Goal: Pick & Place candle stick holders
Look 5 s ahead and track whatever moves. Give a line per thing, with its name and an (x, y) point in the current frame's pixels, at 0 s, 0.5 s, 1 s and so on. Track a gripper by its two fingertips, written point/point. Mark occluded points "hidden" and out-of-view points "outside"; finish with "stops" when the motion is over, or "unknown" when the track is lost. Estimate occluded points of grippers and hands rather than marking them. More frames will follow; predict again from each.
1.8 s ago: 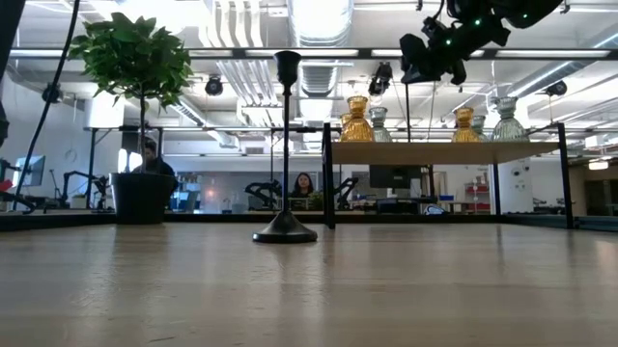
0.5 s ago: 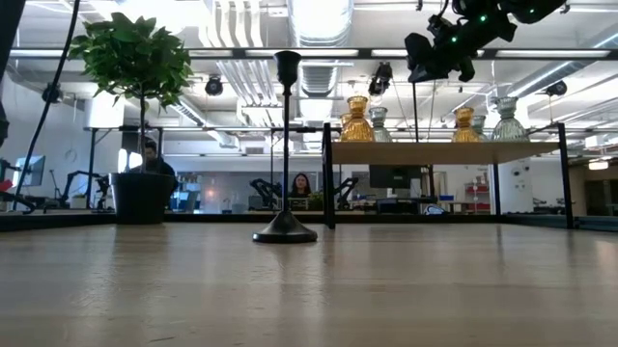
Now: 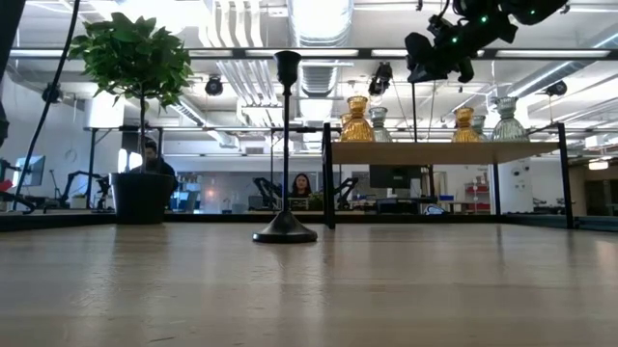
black candlestick holder: (286, 147) (286, 147) (286, 147) (286, 147) (286, 147) (286, 147) (286, 147) (286, 147) (286, 147) (299, 132) (367, 83)
robot's left gripper: outside outside outside outside (311, 18)/(318, 12) (246, 66)/(251, 59) (221, 103)/(226, 94) (224, 102)/(228, 93) stops
robot's right gripper: (409, 81)/(409, 81) (409, 89)/(411, 89) (407, 88)/(415, 90) (418, 84)/(431, 89) (443, 23)/(451, 35) outside/(442, 12) (375, 46)/(374, 67) (311, 86)/(316, 105) (281, 94)/(287, 107) (287, 109)/(287, 109) (364, 37)/(364, 37)

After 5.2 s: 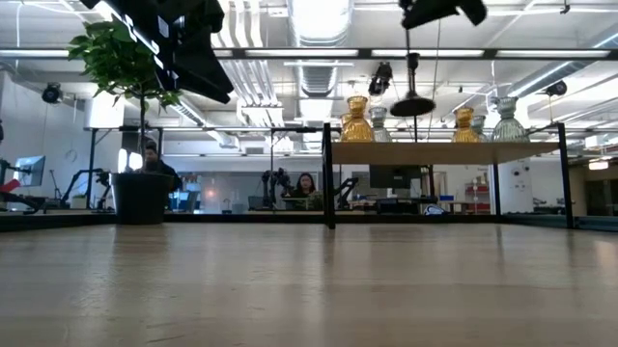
black candlestick holder: (409, 54) (420, 75) (427, 93) (425, 99) stops
robot's right gripper: (401, 27)/(401, 27) (432, 56)/(432, 56) (422, 72)/(422, 72) (422, 80)/(422, 80) (420, 83)/(421, 83) (420, 83)/(420, 83) (421, 84)/(421, 84) (422, 86)/(422, 86) (422, 88)/(423, 89) (419, 87)/(425, 89) (420, 81)/(431, 85)

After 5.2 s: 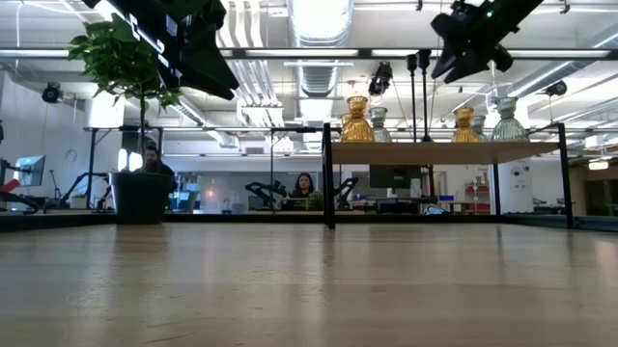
robot's left gripper: (231, 96)/(236, 87) (189, 75)/(185, 60) outside outside outside outside outside outside outside outside (282, 1)/outside
robot's right gripper: (432, 78)/(442, 82) (453, 48)/(458, 58) (468, 34)/(471, 44) (465, 38)/(468, 47) (465, 38)/(468, 47) (464, 37)/(467, 45) (465, 37)/(467, 45) (464, 37)/(466, 44) (462, 22)/(463, 30) outside outside

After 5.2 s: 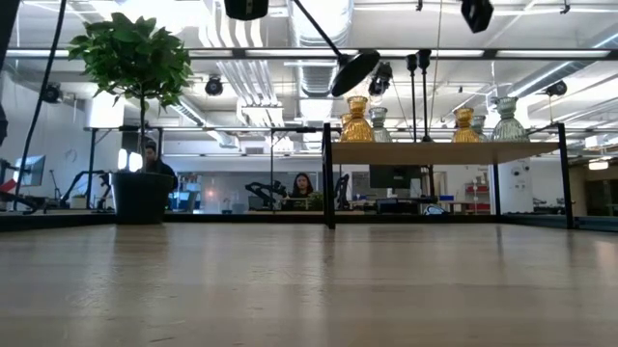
black candlestick holder: (318, 28) (336, 22) (345, 20) (349, 20) (353, 18) (355, 16) (366, 17) (405, 22) (430, 31) (453, 41) (441, 19)
robot's left gripper: outside outside (311, 8)/(311, 7) (314, 4)/(314, 2) outside outside (317, 4)/outside outside (309, 11)/(314, 4) (310, 18)/(315, 11) outside
robot's right gripper: outside outside/(386, 5) outside outside (338, 1)/(338, 7) (336, 4)/(337, 8) (339, 14)/(339, 14) (377, 16)/(377, 16) outside (445, 23)/(445, 23) outside

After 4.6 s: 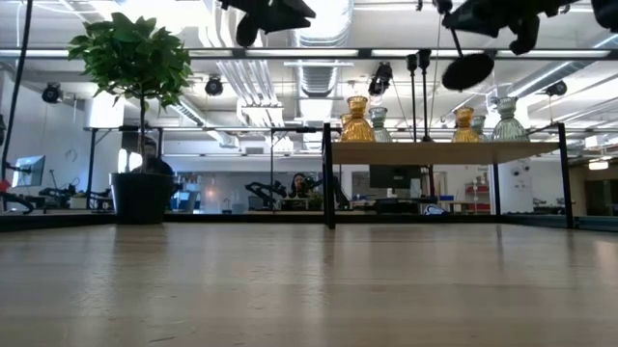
black candlestick holder: (458, 43) (437, 12) (416, 0) (405, 0) (403, 0) (401, 0) (403, 0) (420, 11) (448, 45) (461, 70) (454, 81)
robot's left gripper: (307, 24)/(312, 16) outside outside outside outside (404, 5)/outside (400, 2)/outside outside outside (284, 5)/outside (282, 16)/(285, 9)
robot's right gripper: (445, 25)/(445, 25) outside outside outside outside outside outside outside (435, 25)/(435, 25) (458, 51)/(458, 51) (445, 64)/(445, 64)

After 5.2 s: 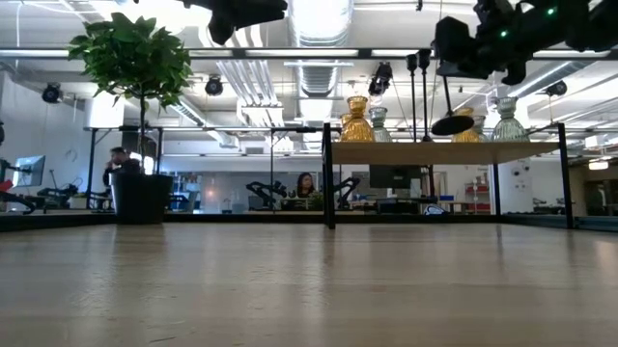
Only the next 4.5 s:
black candlestick holder: (447, 85) (440, 92) (436, 96) (436, 97) (436, 97) (436, 97) (436, 97) (436, 97) (436, 97) (442, 95)
robot's right gripper: (439, 72)/(439, 72) (433, 79)/(433, 79) (428, 88)/(428, 88) (429, 87)/(429, 87) (429, 88)/(429, 88) (429, 86)/(429, 86) (428, 90)/(428, 90) stops

